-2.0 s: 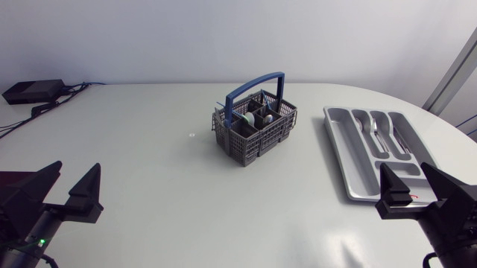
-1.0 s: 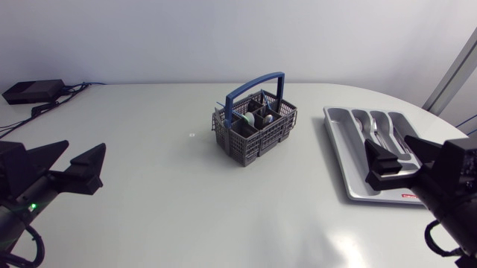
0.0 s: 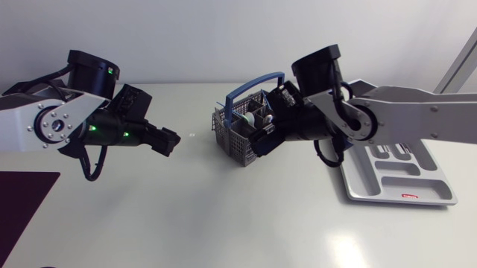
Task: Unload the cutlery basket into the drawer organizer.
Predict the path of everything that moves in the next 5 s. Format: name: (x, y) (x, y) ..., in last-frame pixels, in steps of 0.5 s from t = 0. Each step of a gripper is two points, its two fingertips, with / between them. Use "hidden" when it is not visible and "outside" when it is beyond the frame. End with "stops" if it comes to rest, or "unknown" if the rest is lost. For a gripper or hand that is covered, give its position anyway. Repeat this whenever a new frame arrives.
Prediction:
metal fork: (223, 129) (223, 129) (223, 127) (222, 118) (265, 86) (328, 76) (387, 103) (403, 121) (392, 131) (379, 136) (379, 136)
robot's left gripper: (157, 128)/(182, 140) (162, 124)/(188, 137) (166, 124)/(191, 136) (167, 123)/(192, 135) (168, 120)/(193, 133) (172, 118)/(197, 132) (176, 121)/(201, 136) (182, 123)/(207, 139) (182, 123)/(207, 139) (181, 121)/(206, 137) (182, 113)/(208, 129)
robot's right gripper: (248, 140)/(274, 123) (213, 127)/(232, 114) (212, 123)/(218, 119) (216, 118)/(217, 117) (238, 60)/(238, 60) (321, 51)/(322, 51) (378, 101)/(378, 101) (399, 106)/(399, 106) (388, 111)/(388, 111) (381, 117)/(394, 118) (328, 102)/(353, 103)

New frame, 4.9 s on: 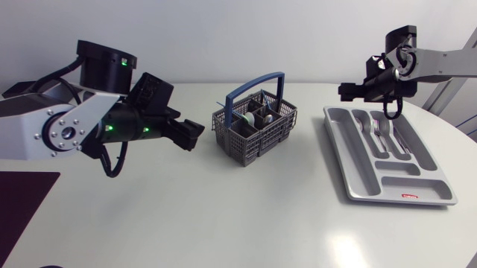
gray cutlery basket with blue handle: (254, 125) (254, 125) (254, 125) (246, 132) (233, 150) (227, 158) (227, 159) (225, 160) (222, 161) stops
robot's left gripper: (181, 113)/(206, 129) (209, 108)/(232, 122) (221, 98)/(239, 108) (221, 113)/(226, 116) (189, 146)/(198, 154) (149, 155)/(167, 173) (172, 162)/(176, 167) (181, 155)/(184, 158) (183, 145)/(187, 147) (161, 139)/(165, 142) (165, 140)/(170, 146)
robot's right gripper: (339, 101)/(364, 103) (309, 108)/(334, 107) (301, 109)/(327, 106) (292, 115)/(318, 110) (288, 130)/(317, 123) (286, 141)/(308, 135) (278, 135)/(281, 134) (275, 151)/(277, 150) (270, 172)/(272, 171) (278, 167)/(280, 166) (267, 175)/(275, 169)

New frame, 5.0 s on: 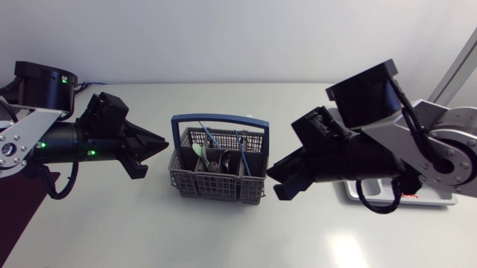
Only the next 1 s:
robot's left gripper: (165, 140)/(170, 146) (167, 158)/(173, 167) (175, 164)/(181, 175)
robot's right gripper: (267, 175)/(275, 169) (227, 172)/(239, 165) (210, 169)/(222, 164)

